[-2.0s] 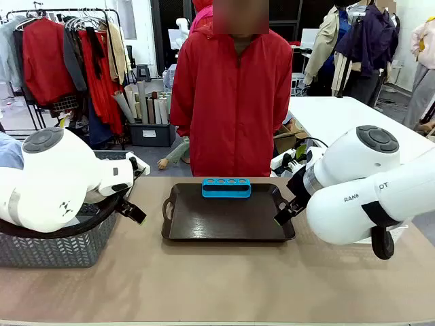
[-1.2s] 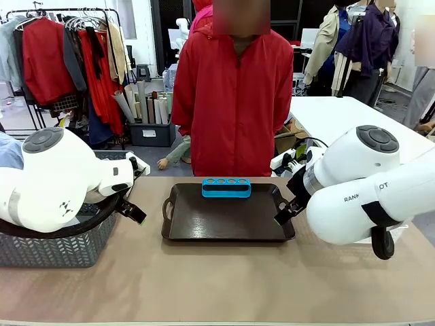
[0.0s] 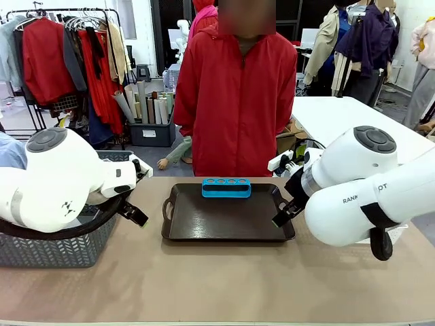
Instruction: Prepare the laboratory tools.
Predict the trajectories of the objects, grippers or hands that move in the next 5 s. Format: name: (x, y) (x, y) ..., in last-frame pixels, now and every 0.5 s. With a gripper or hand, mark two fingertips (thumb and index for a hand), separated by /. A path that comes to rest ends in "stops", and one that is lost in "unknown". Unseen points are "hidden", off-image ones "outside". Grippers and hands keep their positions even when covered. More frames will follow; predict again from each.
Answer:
hand on the right: outside outside outside outside outside outside outside outside outside (290, 178)/(297, 183) (330, 166)/(340, 165)
robot's left gripper: (143, 224)/(122, 210) (154, 218)/(134, 204) (151, 192)/(136, 180) (142, 181)/(128, 169) (143, 183)/(130, 170) (123, 157)/(117, 142) (95, 132)/(90, 116) (78, 121)/(72, 106) (76, 112)/(70, 98) stops
robot's right gripper: (298, 208)/(277, 223) (277, 208)/(256, 223) (283, 177)/(268, 189) (293, 169)/(280, 180) (290, 167)/(276, 178) (290, 129)/(283, 140) (318, 109)/(314, 121) (327, 88)/(323, 100) (332, 84)/(328, 94) stops

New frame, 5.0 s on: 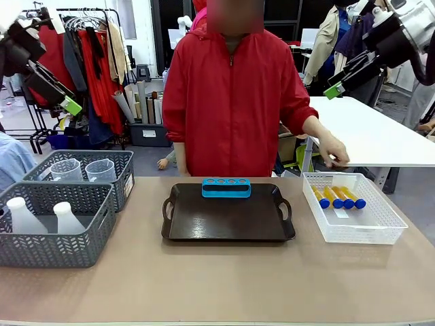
blue-capped tube of yellow liquid: (353, 198) (354, 198) (355, 198) (305, 141) (256, 83) (235, 29) (233, 8) (233, 12) (237, 62) (247, 162) (243, 180)
hand on the right: (330, 166)/(340, 165) (349, 194)/(364, 199) (351, 199)/(366, 205) (300, 140)/(312, 136) (249, 80)/(259, 66) (230, 21)/(238, 10) outside outside (234, 52)/(237, 36) (246, 158)/(245, 148) (243, 175)/(240, 168)
robot's left gripper: (77, 112)/(71, 97) (77, 112)/(71, 97) (63, 117)/(50, 101) (48, 158)/(25, 144) (52, 188)/(27, 177) (57, 189)/(33, 178) (66, 203)/(40, 194) (72, 211)/(44, 205) (78, 212)/(49, 207) (76, 215)/(56, 211) (72, 214)/(59, 212)

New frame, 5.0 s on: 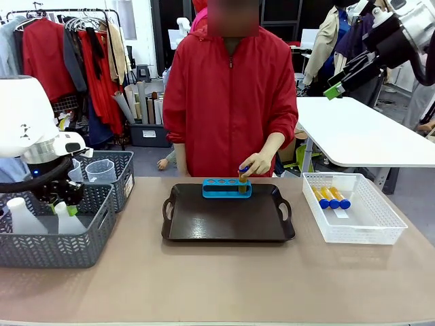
blue-capped tube of yellow liquid: (340, 198) (340, 198) (340, 198) (340, 198) (340, 198) (340, 197) (341, 194) (341, 170) (303, 115) (252, 67) (245, 43)
translucent white conical flask: (71, 223) (77, 183) (84, 142) (90, 105) (92, 92) (102, 97) (150, 113) (190, 131) (207, 141) (214, 150) (225, 166)
hand on the right: (243, 175)/(240, 168) (253, 176)/(253, 175) (262, 177)/(266, 181) (279, 177)/(285, 182) (313, 179)/(321, 180) (337, 197)/(349, 200) (338, 193)/(356, 197) (338, 164)/(353, 168) (301, 108)/(308, 104) (257, 69)/(254, 58) outside
hand on the left: (190, 189)/(186, 196) (186, 189)/(182, 196) (182, 188)/(178, 196) (183, 187)/(179, 194) (192, 184)/(188, 192) (195, 181)/(191, 189) (195, 181)/(190, 189) (195, 182)/(191, 190) stops
robot's left gripper: (72, 214)/(59, 212) (67, 184)/(53, 182) (76, 125)/(62, 121) (90, 79)/(77, 73) (92, 74)/(81, 68) (98, 77)/(87, 70) (151, 96)/(144, 89) (192, 116)/(188, 108) (212, 131)/(209, 123) (211, 130)/(209, 123) (221, 153)/(222, 146)

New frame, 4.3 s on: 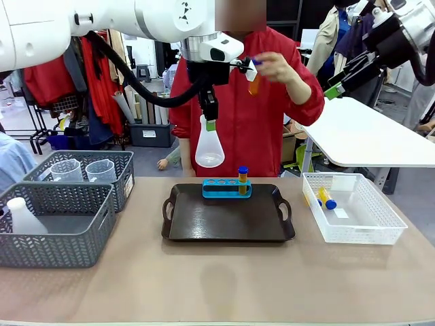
blue-capped tube of yellow liquid: (254, 77) (248, 52) (242, 28) (235, 3) (235, 3) (235, 4) (232, 12) (229, 81) (228, 152) (230, 168) (232, 180)
translucent white conical flask: (209, 143) (220, 160) (231, 176) (242, 193) (245, 204) (244, 206) stops
hand on the right: (257, 69)/(254, 58) outside outside outside outside outside (229, 3)/(237, 0) (229, 73)/(231, 67) (230, 146)/(226, 138) (233, 162)/(228, 154) (240, 176)/(237, 170)
robot's left gripper: (212, 130)/(209, 123) (216, 142)/(215, 135) (228, 167)/(229, 161) (243, 179)/(244, 173) (249, 192)/(252, 186) (248, 194)/(251, 188) (247, 192)/(253, 181) (248, 183)/(252, 169) (249, 175)/(251, 161) (248, 176)/(250, 163) (230, 145)/(231, 133)

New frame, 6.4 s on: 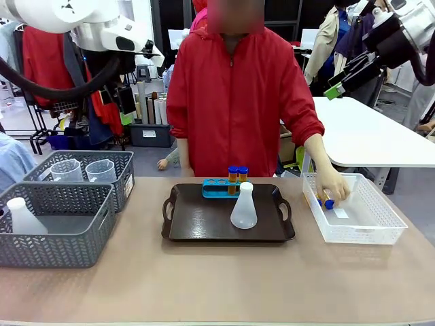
blue-capped tube of yellow liquid: (326, 198) (301, 143) (251, 57) (238, 17) (235, 9) (230, 53) (225, 96) (221, 138) (223, 173) (223, 181) (223, 181)
hand on the right: (322, 199)/(335, 206) (298, 139)/(308, 136) (249, 49)/(254, 37) (235, 12)/(242, 1) outside outside outside (220, 130)/(218, 123) (226, 166)/(222, 163) (236, 168)/(240, 170) (258, 158)/(273, 165)
hand on the left: (194, 183)/(190, 191) (196, 183)/(192, 190) (196, 184)/(192, 192) (196, 186)/(192, 194) (196, 187)/(191, 195) (195, 187)/(191, 195) (194, 187)/(190, 195) (192, 187)/(188, 195) (188, 187)/(184, 194) (181, 188)/(177, 195) (180, 188)/(176, 196)
robot's left gripper: (125, 122)/(108, 103) (127, 119)/(111, 100) (91, 125)/(64, 113) (66, 122)/(33, 117) (71, 122)/(37, 120) (69, 125)/(35, 123) (63, 144)/(33, 144) (58, 161)/(30, 162) (64, 175)/(37, 174) (67, 179)/(41, 178) (69, 184)/(44, 182)

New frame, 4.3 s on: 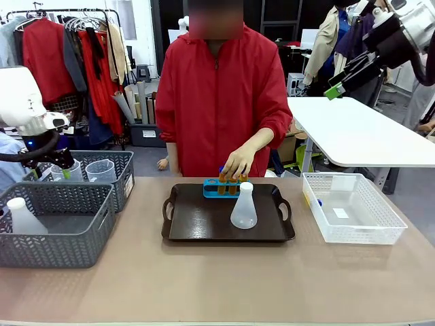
blue-capped tube of yellow liquid: (313, 198) (313, 198) (313, 198) (313, 198) (317, 198) (322, 197) (322, 181) (281, 120) (241, 50) (239, 8) (237, 1)
clear plastic measuring cup: (67, 176) (67, 176) (67, 176) (67, 175) (65, 167) (63, 153) (63, 117) (67, 95) (67, 101) (67, 101) (84, 80)
hand on the right: (227, 174)/(222, 172) (249, 160)/(266, 166) (271, 156)/(284, 163) (299, 160)/(310, 166) (308, 179)/(322, 188) (317, 194)/(333, 203) (318, 177)/(333, 178) (276, 109)/(287, 105) (238, 41)/(245, 30) (242, 1)/(249, 0) outside
hand on the left: (183, 187)/(179, 195) (179, 188)/(175, 196) (180, 188)/(176, 196) (191, 185)/(187, 192) (195, 182)/(191, 190) (199, 181)/(195, 188) (199, 182)/(195, 190) (198, 185)/(194, 192) (195, 185)/(191, 193) stops
robot's left gripper: (65, 178)/(40, 177) (68, 182)/(43, 181) (67, 185)/(45, 184) (60, 184)/(52, 183) (57, 181)/(53, 180) (54, 157)/(50, 157) (49, 118)/(45, 117) (49, 93)/(45, 92) (49, 98)/(46, 97) (50, 98)/(47, 97) (74, 72)/(71, 71)

